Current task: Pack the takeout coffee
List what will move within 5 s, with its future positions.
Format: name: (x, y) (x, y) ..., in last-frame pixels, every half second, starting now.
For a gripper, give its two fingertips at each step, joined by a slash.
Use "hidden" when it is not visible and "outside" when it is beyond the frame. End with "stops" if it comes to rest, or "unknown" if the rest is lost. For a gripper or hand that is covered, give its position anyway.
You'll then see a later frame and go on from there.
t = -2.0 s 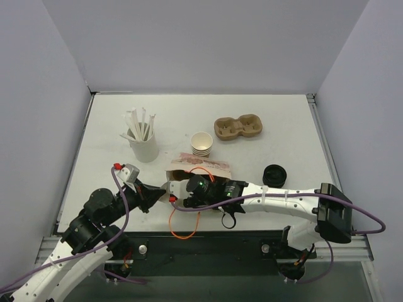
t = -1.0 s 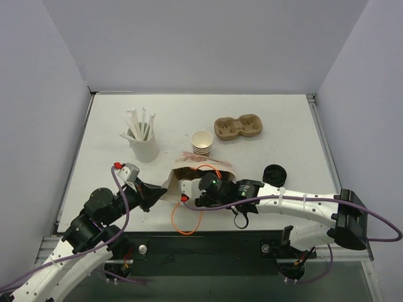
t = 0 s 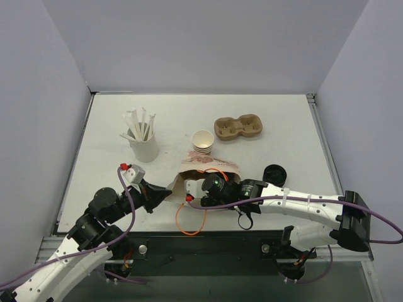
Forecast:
paper bag with orange handles: (207, 182) (207, 182) (208, 183) (208, 182) (202, 178) (198, 174) (200, 174) (202, 176) (208, 178) stops
robot's left gripper: (171, 190)/(171, 190) (172, 191)/(172, 191) (173, 191)/(173, 191) (174, 191)/(174, 191) (165, 184)/(165, 184) (161, 182)/(161, 182) (163, 183)/(163, 183) (159, 177)/(168, 182) (168, 177)/(177, 183) (178, 182)/(178, 182) (181, 182)/(181, 182)
robot's right gripper: (218, 188)/(218, 172) (219, 188)/(219, 172) (221, 189)/(221, 173) (223, 190)/(223, 174) (213, 182)/(212, 166) (211, 180)/(211, 164) (212, 181)/(212, 165) (214, 181)/(215, 165) (219, 183)/(220, 167) (220, 183)/(221, 167) (221, 180)/(225, 165)

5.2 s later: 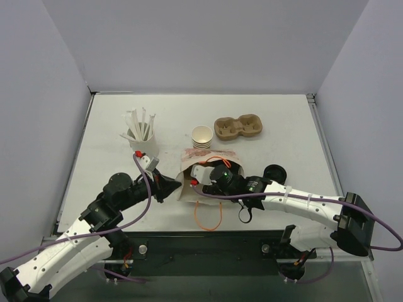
paper bag with orange handles: (211, 177) (210, 177) (210, 176) (209, 176) (207, 176) (207, 176) (206, 175) (206, 174) stops
robot's right gripper: (220, 179)/(224, 164) (217, 179)/(222, 164) (217, 179)/(222, 164) (215, 177)/(221, 162) (214, 177)/(220, 162) (213, 177)/(219, 163) (211, 176)/(218, 161) (210, 174)/(217, 160) (211, 173)/(219, 160) stops

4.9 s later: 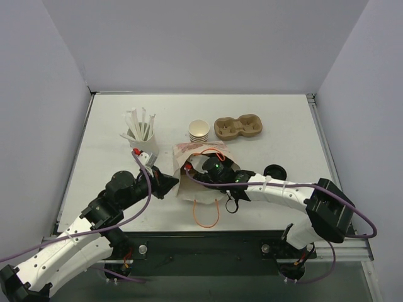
white wrapped straw: (135, 133) (135, 133) (135, 133) (135, 133) (135, 133) (135, 133) hidden hidden (140, 133) (143, 133) (145, 132)
robot's left gripper: (178, 179)/(178, 179) (178, 177)/(178, 177) (175, 175)/(175, 175) (174, 172)/(174, 172) (171, 171)/(175, 172) (167, 153)/(174, 154) (146, 139)/(157, 140) (128, 123)/(140, 122) (140, 112)/(151, 112) (148, 116)/(156, 116) (150, 118)/(150, 118)
robot's right gripper: (211, 173)/(220, 158) (213, 178)/(223, 159) (217, 184)/(226, 168) (215, 185)/(223, 172) (209, 180)/(217, 168) (209, 162)/(219, 152) (206, 136)/(218, 124) (241, 155)/(266, 144) (248, 164)/(273, 152) stops

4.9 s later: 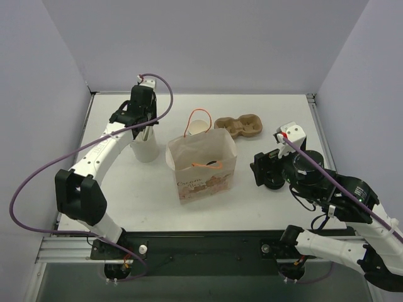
white wrapped straw: (145, 132) (146, 130) (143, 137) (138, 196) (133, 199) (132, 199) (132, 199) (132, 199) (132, 189) (143, 139) (171, 141)
robot's left gripper: (150, 118)/(150, 118) (149, 112)/(149, 112) (126, 95)/(126, 95) (133, 102)/(135, 102) (119, 160)/(123, 156) (118, 186)/(122, 182) (119, 197)/(123, 192) (122, 196)/(124, 193) (117, 181)/(118, 180) (140, 121)/(142, 121) (177, 125)/(178, 125)
robot's right gripper: (249, 164)/(274, 151) (251, 164)/(276, 152) (251, 164)/(277, 152) (256, 163)/(282, 152) (261, 169)/(287, 159) (261, 172)/(287, 160) (259, 172)/(285, 159) (257, 171)/(282, 158) (257, 171)/(282, 157) (256, 166)/(281, 151) (259, 165)/(285, 150)

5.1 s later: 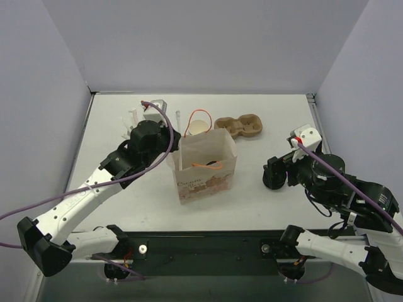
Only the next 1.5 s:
white wrapped straw: (179, 142) (183, 169) stops
robot's left gripper: (177, 134)/(179, 134) (158, 122)/(173, 124) (148, 131)/(170, 137) (153, 139)/(174, 146)
robot's right gripper: (261, 165)/(287, 150) (257, 163)/(283, 151) (239, 160)/(265, 155) (244, 156)/(270, 156)

